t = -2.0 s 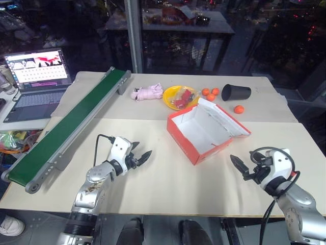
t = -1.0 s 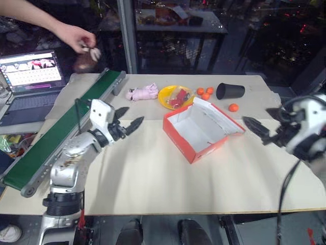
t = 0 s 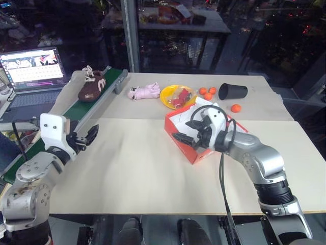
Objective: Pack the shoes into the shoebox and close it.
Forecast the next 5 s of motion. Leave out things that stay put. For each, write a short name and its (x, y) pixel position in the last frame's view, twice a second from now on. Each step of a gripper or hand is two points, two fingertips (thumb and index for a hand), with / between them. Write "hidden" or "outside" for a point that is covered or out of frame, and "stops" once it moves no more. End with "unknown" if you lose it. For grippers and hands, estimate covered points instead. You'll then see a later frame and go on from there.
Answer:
brown shoe with pink laces: (92, 87) (78, 100) (60, 119) (47, 134) (55, 134) (118, 73) (156, 75) (169, 76) (178, 79) (191, 84) (204, 89)
left gripper: (79, 120)/(98, 125) (44, 124)/(63, 127) (37, 125)/(55, 128) (35, 134)/(48, 137) (44, 135)/(55, 138) (106, 78)/(115, 82) (144, 82)/(151, 84) (155, 83)/(162, 84) (145, 86)/(156, 90) (134, 91)/(149, 97) (122, 96)/(141, 105)
right gripper: (172, 134)/(185, 123) (169, 134)/(182, 122) (168, 131)/(181, 119) (170, 130)/(183, 118) (171, 129)/(185, 116) (164, 99)/(176, 96) (165, 75)/(173, 74) (166, 77)/(174, 76) (178, 80)/(184, 78) (191, 84)/(198, 81) (205, 88)/(211, 84)

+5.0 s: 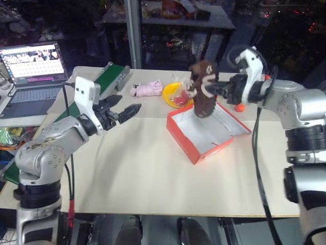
brown shoe with pink laces: (204, 89) (207, 121) (203, 128) (198, 128) (200, 129) (201, 129) (200, 129) (200, 129) hidden hidden hidden
brown shoe with pink laces: hidden hidden hidden hidden hidden (76, 51) (102, 67) (100, 80) (89, 92) (73, 107) (54, 125)
left gripper: (122, 96)/(141, 105) (133, 107)/(151, 121) (133, 110)/(151, 124) (133, 112)/(151, 126) (101, 116)/(122, 123) (86, 126)/(108, 129) (82, 122)/(104, 125) (66, 123)/(89, 125) (33, 129)/(57, 129) (39, 128)/(62, 130) (41, 134)/(63, 134)
right gripper: (205, 88)/(211, 84) (206, 119)/(211, 114) (200, 127)/(205, 121) (191, 115)/(197, 101) (175, 120)/(184, 105) (164, 137)/(174, 122) (160, 138)/(171, 124) (152, 133)/(163, 120) (146, 136)/(156, 121) (145, 137)/(155, 122) (148, 137)/(158, 121)
human hand: outside outside outside outside outside (70, 39)/(78, 38) (81, 35)/(89, 37) outside outside outside outside

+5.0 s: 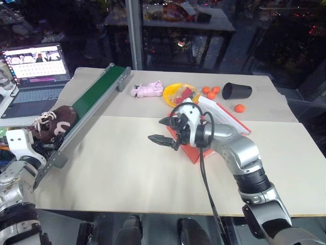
brown shoe with pink laces: (54, 125) (101, 84) (146, 65) (164, 62) (169, 58) (177, 67) (209, 69) (200, 111) (193, 138) (193, 139) (194, 140)
red shoebox with hinged lid: (205, 130) (205, 130) (203, 130) (202, 130) (202, 130) (202, 130) (203, 130) (201, 132) (199, 133) (201, 134) (204, 134)
left gripper: (41, 134)/(63, 134) (90, 95)/(105, 97) (136, 77)/(145, 80) (151, 74)/(160, 76) (154, 70)/(164, 72) (162, 79)/(172, 83) (125, 82)/(145, 86) (127, 88)/(147, 94) (130, 97)/(149, 104) (138, 109)/(154, 121) (147, 121)/(159, 137)
right gripper: (148, 137)/(158, 121) (152, 94)/(163, 90) (167, 61)/(176, 63) (175, 61)/(183, 62) (180, 64)/(187, 64) (182, 64)/(190, 63) (211, 69)/(218, 67) (202, 111)/(207, 107) (194, 135)/(199, 129) (195, 126)/(204, 118) (214, 128)/(224, 121)

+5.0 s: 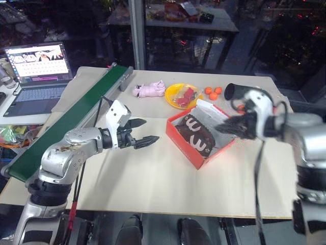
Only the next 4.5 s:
brown shoe with pink laces: (199, 130) (194, 129) (194, 129) (191, 126) (187, 125) (186, 127) hidden hidden hidden hidden
brown shoe with pink laces: (194, 140) (190, 139) (190, 139) (185, 135) (179, 131) (176, 133) hidden hidden hidden hidden
red shoebox with hinged lid: (204, 134) (199, 133) (199, 133) (199, 125) (198, 125) (195, 126) (184, 133) (177, 139) stops
left gripper: (147, 121)/(159, 137) (155, 123)/(166, 140) (151, 122)/(162, 140) (151, 121)/(163, 139) (155, 119)/(166, 137) (152, 122)/(163, 140) (143, 122)/(155, 140) (132, 122)/(146, 139) (144, 124)/(156, 141) (149, 121)/(162, 139)
right gripper: (214, 128)/(224, 121) (236, 145)/(243, 142) (224, 138)/(228, 135) (222, 125)/(227, 122) (222, 120)/(227, 117) (215, 123)/(220, 119) (192, 120)/(197, 117) (166, 124)/(172, 121) (170, 137)/(175, 134) (221, 134)/(234, 121)

